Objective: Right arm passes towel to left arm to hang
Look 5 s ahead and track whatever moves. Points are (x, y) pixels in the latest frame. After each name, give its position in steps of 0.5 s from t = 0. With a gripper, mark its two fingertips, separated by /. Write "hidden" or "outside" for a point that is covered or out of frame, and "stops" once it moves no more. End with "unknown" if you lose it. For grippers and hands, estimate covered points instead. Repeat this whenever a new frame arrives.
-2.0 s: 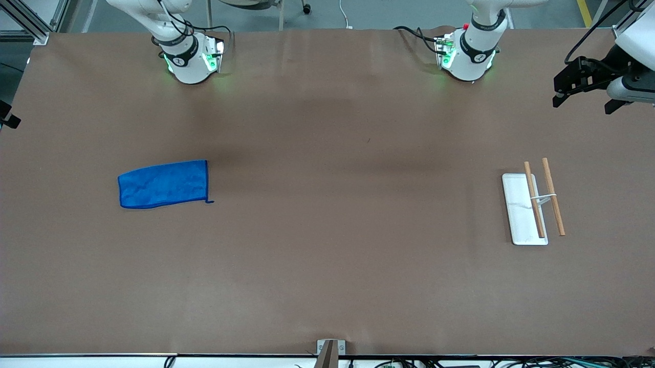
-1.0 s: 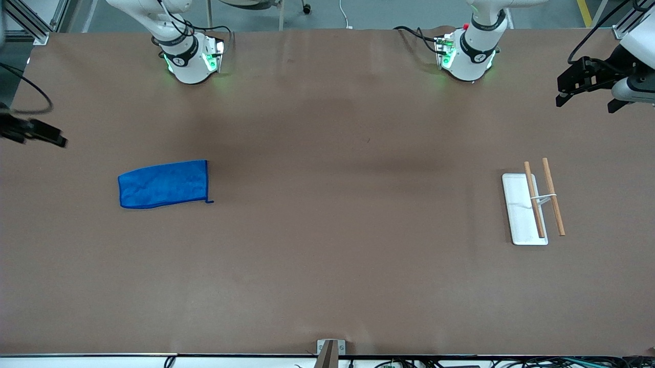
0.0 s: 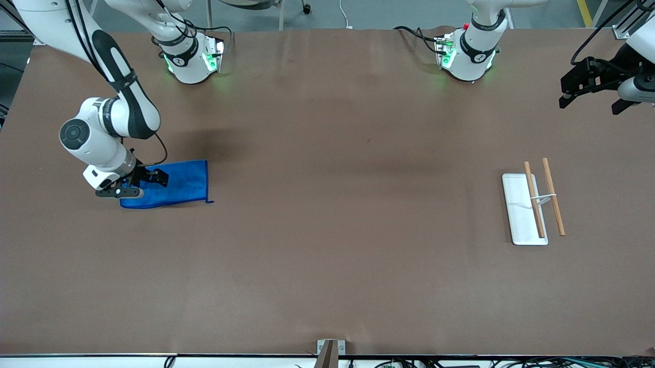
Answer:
blue towel: (165, 184) (166, 185) (168, 184) (182, 182) (211, 181) (283, 179) (339, 170) (370, 157) (372, 155) stops
robot's left gripper: (561, 106)/(610, 112) (561, 107)/(609, 113) (561, 107)/(609, 113) (561, 107)/(609, 113) (554, 103)/(596, 110) (470, 130)/(489, 143) (427, 148)/(433, 157) (402, 155)/(398, 161) (400, 160)/(390, 164) (396, 166)/(384, 168) (394, 170)/(383, 172)
robot's right gripper: (138, 184)/(164, 184) (148, 185)/(168, 184) (160, 183)/(161, 183) (158, 178)/(159, 178) (201, 176)/(203, 176) (275, 177)/(276, 177) (340, 164)/(341, 164) (368, 152)/(370, 152) (371, 150)/(372, 150) stops

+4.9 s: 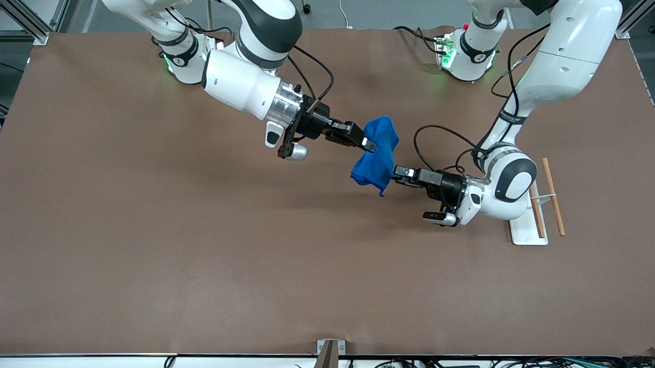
blue towel: (376, 154) (378, 156) (381, 158) (383, 159) (385, 161) (386, 163) (424, 188) (463, 193) (492, 183) (534, 193) (550, 197)
robot's left gripper: (394, 169)/(383, 172) (394, 171)/(385, 173) (399, 171)/(394, 172) (404, 174)/(398, 174) (410, 181)/(404, 182) (408, 182)/(407, 182) (431, 182)/(431, 182) (485, 179)/(485, 179) (530, 177)/(531, 177) (576, 180)/(577, 180) (596, 190)/(598, 189)
robot's right gripper: (374, 149)/(375, 149) (374, 149)/(375, 149) (374, 149)/(375, 149) (374, 149)/(375, 149) (374, 149)/(375, 149) (374, 149)/(375, 149) (369, 152)/(374, 151) (292, 171)/(310, 172) (198, 188)/(224, 190) (83, 180)/(115, 187) (4, 141)/(41, 149)

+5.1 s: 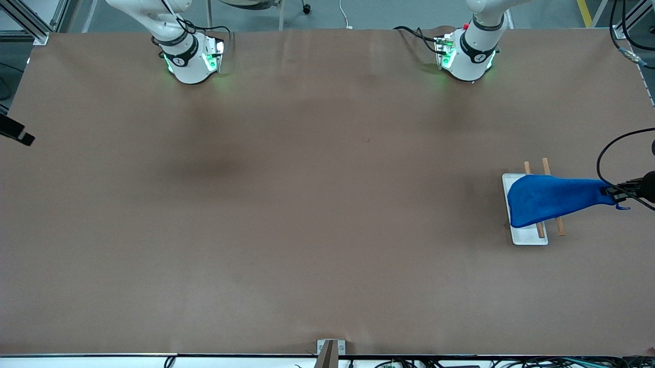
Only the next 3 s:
blue towel: (553, 197) (554, 197) (546, 198) (538, 198) stops
robot's left gripper: (602, 192)/(603, 192) (606, 198)/(609, 196) (611, 203)/(635, 198) (599, 188)/(639, 188) (600, 149)/(645, 148) (561, 116)/(608, 117) (540, 98)/(586, 100)

